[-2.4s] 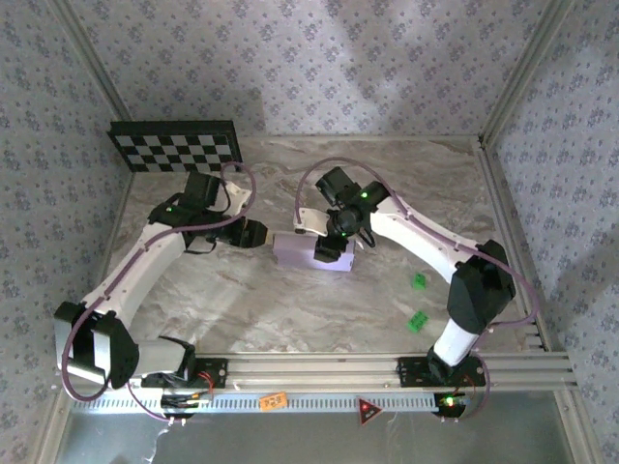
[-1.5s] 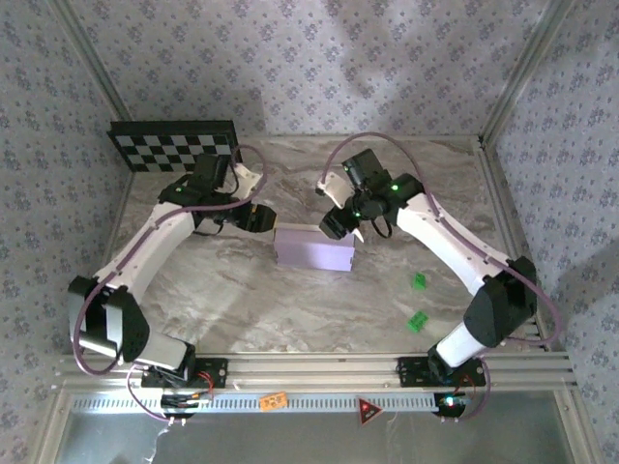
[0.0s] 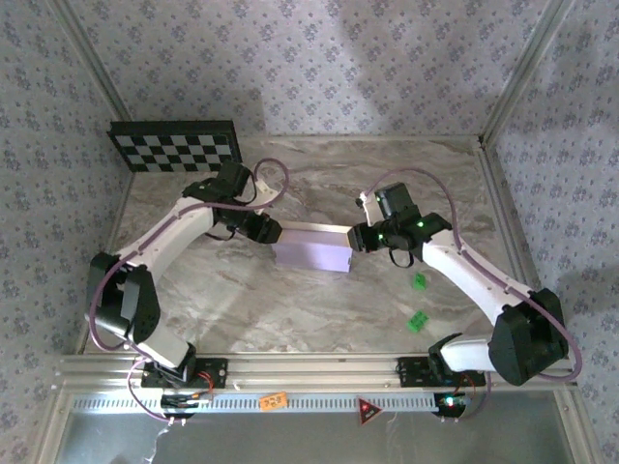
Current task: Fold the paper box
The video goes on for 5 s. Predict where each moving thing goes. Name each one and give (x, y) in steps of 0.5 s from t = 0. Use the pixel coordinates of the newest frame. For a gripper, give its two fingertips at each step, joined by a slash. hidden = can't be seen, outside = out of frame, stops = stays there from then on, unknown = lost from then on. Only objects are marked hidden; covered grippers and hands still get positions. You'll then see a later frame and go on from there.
lilac paper box: (312, 246) (304, 249) (295, 252) (296, 254) (297, 255) (299, 256) (306, 262) stops
robot's left gripper: (271, 233)/(279, 237) (252, 248)/(269, 256) (275, 225)/(291, 243) (290, 242)/(299, 254) (291, 244)/(299, 257) (295, 246)/(300, 255) (302, 252)/(306, 262) stops
robot's right gripper: (351, 239)/(360, 236) (334, 231)/(343, 228) (332, 232)/(341, 228) (332, 232)/(341, 228) (334, 234)/(343, 229) (345, 235)/(356, 231) (345, 232)/(356, 227) (344, 237)/(355, 233) (345, 243)/(354, 239) (346, 244)/(349, 242) (342, 247)/(344, 247)

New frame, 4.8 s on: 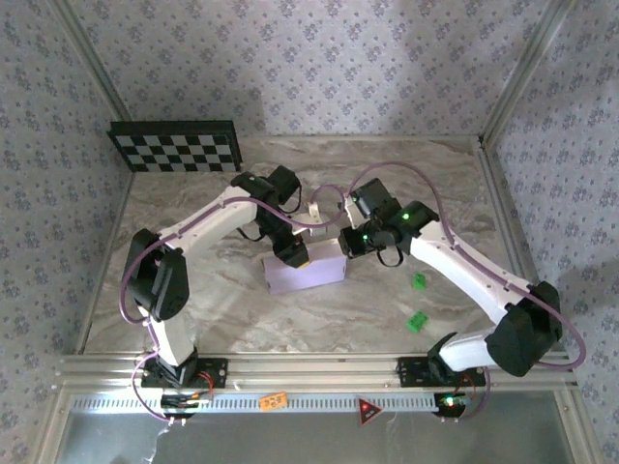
robot's left gripper: (301, 255)/(305, 264) (300, 256)/(304, 265) (300, 248)/(305, 259) (281, 221)/(295, 238) (249, 248)/(266, 256) (259, 254)/(264, 256) (262, 252)/(263, 253) (263, 247)/(263, 247) (261, 244)/(262, 244) (260, 250)/(262, 250) (253, 246)/(261, 245)

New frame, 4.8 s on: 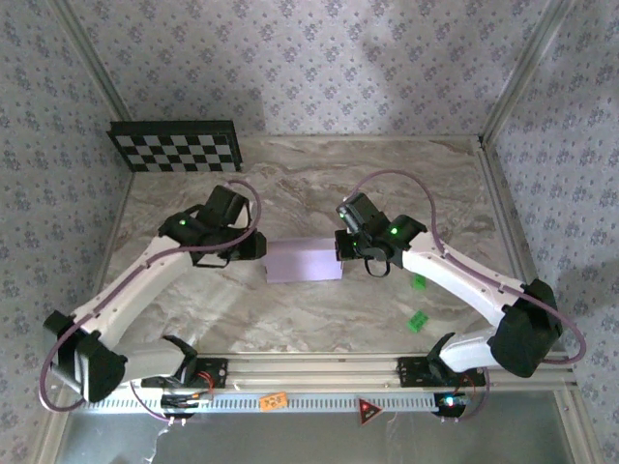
robot's left gripper: (254, 249)/(262, 249) (256, 245)/(263, 245) (257, 239)/(263, 238) (258, 239)/(262, 239) (259, 245)/(261, 245) (259, 245)/(262, 245) (257, 241)/(262, 241) (266, 256)/(267, 256) (269, 244)/(269, 244) (268, 256)/(269, 256) (251, 243)/(268, 241)
robot's right gripper: (343, 246)/(344, 246) (343, 245)/(343, 245) (343, 246)/(344, 246) (342, 246)/(344, 246) (340, 249)/(348, 249) (328, 233)/(333, 233) (329, 239)/(332, 239) (334, 250)/(337, 249) (330, 240)/(333, 239) (337, 247)/(340, 247) (334, 237)/(352, 237)

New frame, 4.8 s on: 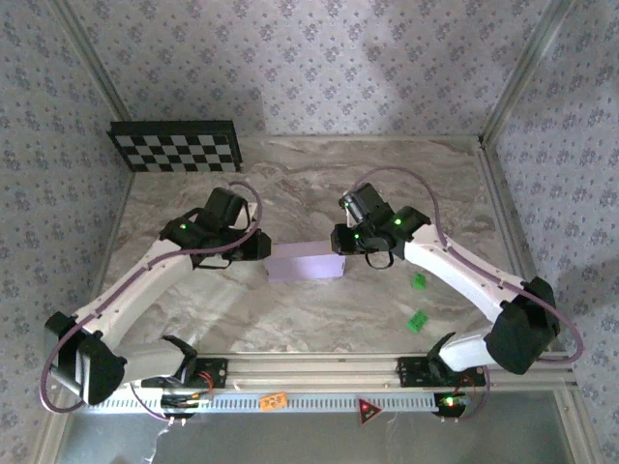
lilac paper box: (305, 261) (305, 261) (305, 249) (304, 242) (303, 237) (300, 235) (294, 235) (289, 235) (241, 219) (206, 204) (196, 202)
robot's left gripper: (262, 249)/(268, 249) (258, 249)/(274, 246) (262, 249)/(277, 246) (261, 201)/(278, 198) (263, 217)/(280, 214) (262, 253)/(279, 249) (259, 233)/(276, 229) (259, 236)/(275, 230) (207, 218)/(222, 210) (170, 200)/(184, 190) (157, 196)/(170, 185)
robot's right gripper: (335, 244)/(341, 244) (332, 239)/(350, 240) (329, 238)/(344, 239) (328, 203)/(341, 204) (329, 219)/(342, 219) (328, 253)/(344, 254) (329, 237)/(344, 240) (320, 235)/(333, 238) (269, 217)/(279, 219) (231, 200)/(242, 203) (213, 204)/(228, 206)

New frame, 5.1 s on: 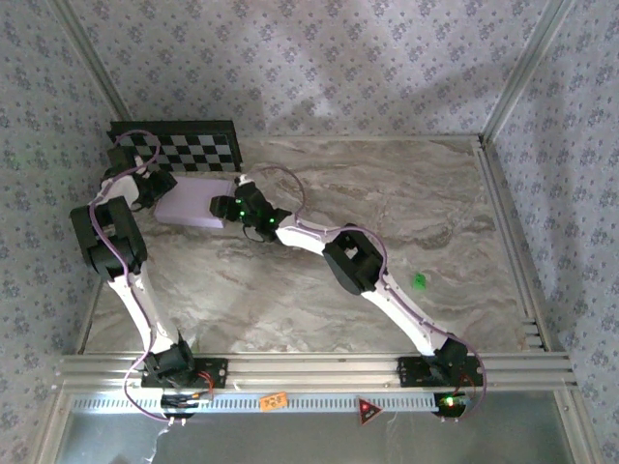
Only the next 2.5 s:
robot's left gripper: (158, 197)/(171, 185) (145, 195)/(168, 175) (168, 202)/(196, 188) (177, 236)/(209, 229) (182, 230)/(214, 226) (180, 221)/(211, 219)
robot's right gripper: (214, 204)/(230, 206) (233, 187)/(259, 189) (286, 193)/(315, 191) (368, 208)/(402, 204) (413, 223)/(447, 225) (416, 223)/(449, 225)

